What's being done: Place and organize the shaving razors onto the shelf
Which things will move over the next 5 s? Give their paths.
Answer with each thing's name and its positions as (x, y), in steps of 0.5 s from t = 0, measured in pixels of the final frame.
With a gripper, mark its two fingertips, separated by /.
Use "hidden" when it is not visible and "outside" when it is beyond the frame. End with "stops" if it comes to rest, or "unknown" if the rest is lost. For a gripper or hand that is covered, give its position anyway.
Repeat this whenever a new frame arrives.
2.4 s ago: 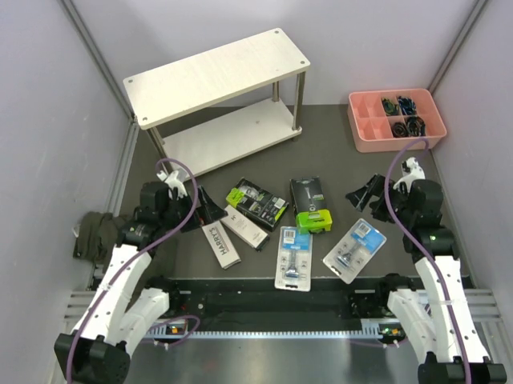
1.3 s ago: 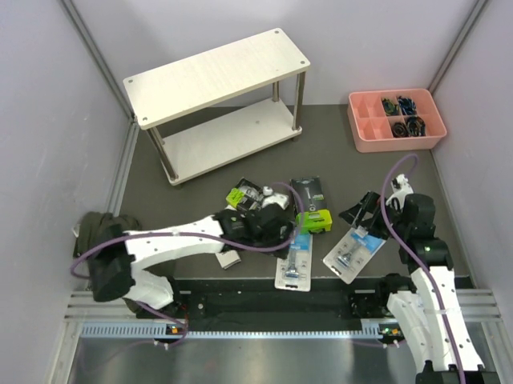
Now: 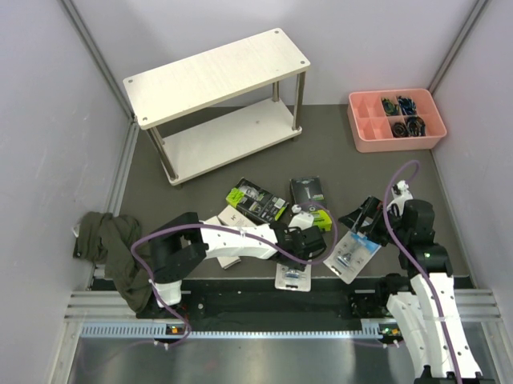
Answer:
black razor box with large green end: (310, 205) (310, 205) (310, 205) (310, 205) (310, 205) (310, 205) (310, 204) (314, 192) (310, 190) (293, 201) (286, 199)
robot's left gripper: (280, 257)/(298, 263) (283, 242)/(308, 249) (268, 223)/(290, 225) (283, 221)/(298, 223) (285, 225)/(298, 227) (285, 225)/(297, 228) (284, 225)/(296, 227) (268, 218)/(285, 220) (263, 213)/(281, 211) (278, 206)/(290, 204) (283, 202)/(287, 200)
robot's right gripper: (340, 219)/(359, 228) (334, 219)/(352, 230) (325, 212)/(340, 225) (322, 213)/(335, 227) (319, 214)/(330, 229) (315, 210)/(321, 225) (314, 215)/(316, 222) (318, 201)/(321, 208) (319, 201)/(323, 206) (304, 218)/(307, 220) (296, 215)/(298, 216)

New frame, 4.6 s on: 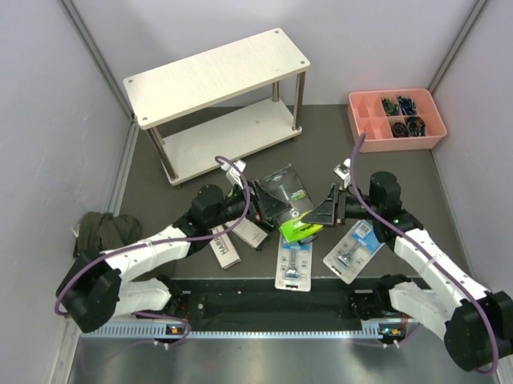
black razor box with large green end: (290, 203) (286, 198) (283, 196) (278, 185) (273, 180) (271, 180) (276, 181) (291, 185) (289, 192) (277, 196) (256, 163)
robot's left gripper: (279, 207)/(291, 205) (284, 201)/(286, 200) (279, 199)/(282, 197) (277, 188)/(280, 185) (272, 182)/(275, 178) (272, 181)/(273, 177) (271, 185)/(274, 176) (251, 181)/(268, 174) (226, 215)/(249, 206) (209, 226)/(234, 216) (208, 228)/(233, 219)
robot's right gripper: (302, 220)/(305, 221) (296, 215)/(297, 216) (300, 200)/(306, 204) (299, 206)/(305, 214) (285, 201)/(289, 208) (281, 199)/(282, 202) (284, 201)/(285, 204) (299, 203)/(302, 207) (302, 206)/(308, 209) (291, 216)/(298, 218) (271, 182)/(279, 184)

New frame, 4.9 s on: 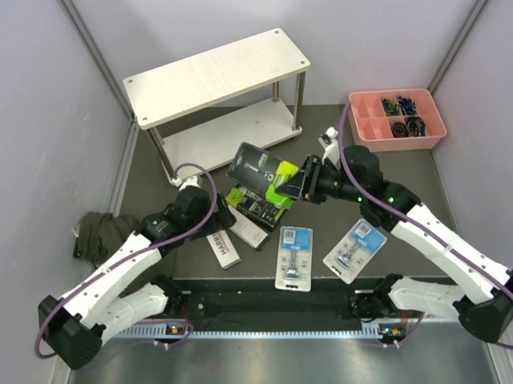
black razor box with large green end: (262, 175) (230, 106) (230, 53) (257, 42) (263, 45) (263, 50) (264, 54) (265, 54) (265, 52) stops
robot's left gripper: (208, 228)/(234, 219) (207, 229)/(233, 221) (207, 231)/(233, 223) (207, 233)/(233, 225) (207, 236)/(233, 228) (207, 239)/(232, 231) (209, 242)/(234, 234) (213, 243)/(237, 235) (213, 244)/(238, 236) (213, 244)/(238, 236) (215, 234)/(240, 227)
robot's right gripper: (277, 190)/(284, 192) (249, 132)/(255, 135) (239, 73)/(244, 79) (269, 57)/(272, 65) (267, 61)/(270, 70) (264, 60)/(270, 75) (265, 68)/(274, 87) (270, 73)/(276, 85) (273, 71)/(276, 77) (272, 63)/(276, 74) (279, 76)/(290, 93)

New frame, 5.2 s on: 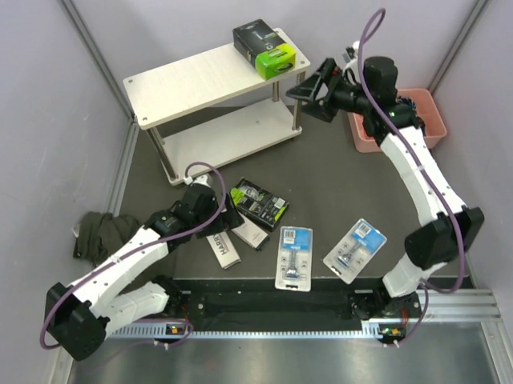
black and green razor box with barcode: (257, 203) (257, 203) (257, 203) (259, 204) (264, 206) (269, 210) (272, 208) (277, 207) (286, 221) (296, 245) (301, 256)
blue razor blister pack: (294, 258) (294, 258) (294, 258) (294, 259) (295, 263) (298, 270) (298, 271) (299, 273) stops
robot's left gripper: (217, 228)/(242, 221) (229, 219)/(253, 209) (237, 211)/(259, 198) (244, 212)/(264, 198) (251, 216)/(269, 203) (254, 219)/(273, 207) (258, 213)/(275, 203) (265, 211)/(280, 203) (272, 214)/(288, 208) (280, 257)/(296, 252) (287, 272)/(303, 268)
robot's right gripper: (287, 94)/(300, 108) (289, 163)/(306, 173) (282, 170)/(298, 179) (269, 188)/(284, 195) (271, 204)/(282, 209) (272, 221)/(285, 226) (271, 218)/(283, 224) (276, 222)/(285, 228) (283, 228)/(293, 234) (300, 254)/(311, 259) (300, 253)/(316, 258)

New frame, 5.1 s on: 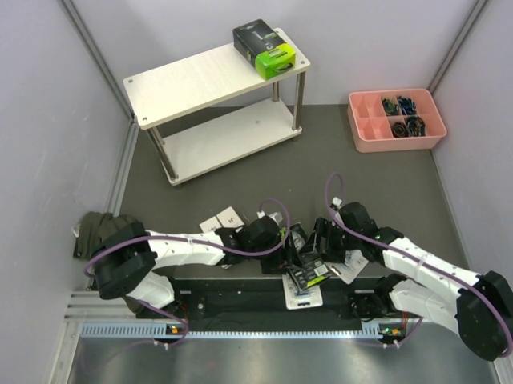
robot's left gripper: (287, 272)/(304, 268) (287, 275)/(305, 269) (286, 275)/(301, 270) (277, 264)/(291, 261) (282, 272)/(297, 271) (283, 267)/(296, 267) (287, 264)/(295, 263) (286, 259)/(291, 256) (291, 258)/(294, 255) (287, 259)/(295, 255) (283, 258)/(294, 256)
robot's right gripper: (300, 253)/(316, 259) (302, 257)/(314, 262) (302, 259)/(312, 263) (298, 259)/(305, 263) (301, 264)/(308, 268) (299, 263)/(308, 268) (299, 265)/(309, 271) (297, 258)/(305, 264) (297, 251)/(301, 257) (298, 253)/(301, 256) (297, 261)/(300, 264)

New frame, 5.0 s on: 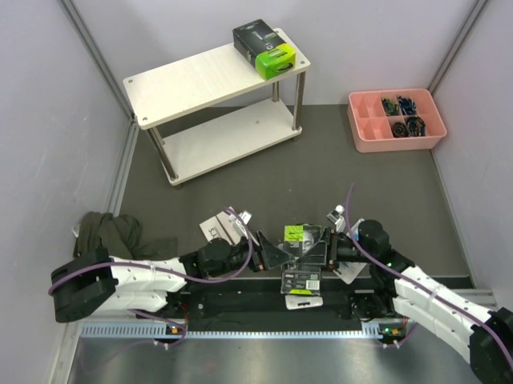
black and green razor box with barcode: (302, 260) (302, 262) (303, 266) (303, 266) (297, 257) (275, 221) (261, 202) (257, 194) (251, 192) stops
robot's left gripper: (283, 258)/(294, 256) (282, 249)/(292, 247) (299, 249)/(305, 248) (302, 247)/(308, 248) (289, 241)/(297, 241) (264, 211)/(270, 206) (245, 192)/(248, 185) (246, 188)/(248, 180) (242, 187)/(241, 179) (237, 188)/(237, 179) (225, 193)/(234, 179)
robot's right gripper: (297, 261)/(300, 264) (297, 265)/(299, 267) (298, 268)/(299, 269) (297, 263)/(302, 265) (299, 254)/(311, 257) (299, 240)/(309, 246) (286, 220)/(293, 230) (268, 208)/(273, 217) (260, 205)/(262, 210) stops

